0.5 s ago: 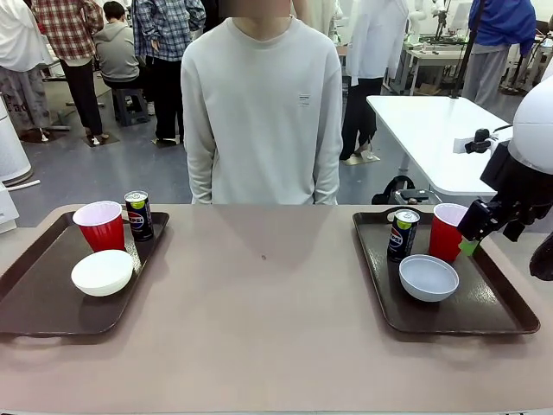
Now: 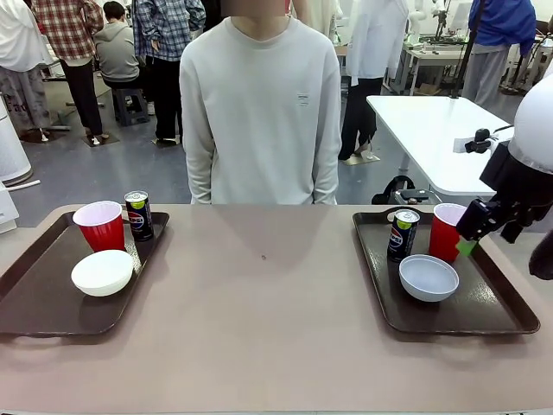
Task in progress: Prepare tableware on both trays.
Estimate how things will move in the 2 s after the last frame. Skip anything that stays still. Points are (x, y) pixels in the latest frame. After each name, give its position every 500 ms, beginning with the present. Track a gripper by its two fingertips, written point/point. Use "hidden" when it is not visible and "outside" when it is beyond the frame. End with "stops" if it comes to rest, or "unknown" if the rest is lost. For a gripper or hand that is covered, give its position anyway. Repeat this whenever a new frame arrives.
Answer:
robot's right gripper: (504, 241)/(463, 251) (452, 247)/(419, 215) (410, 205)/(409, 156) (423, 257)/(427, 221) (422, 259)/(425, 224)

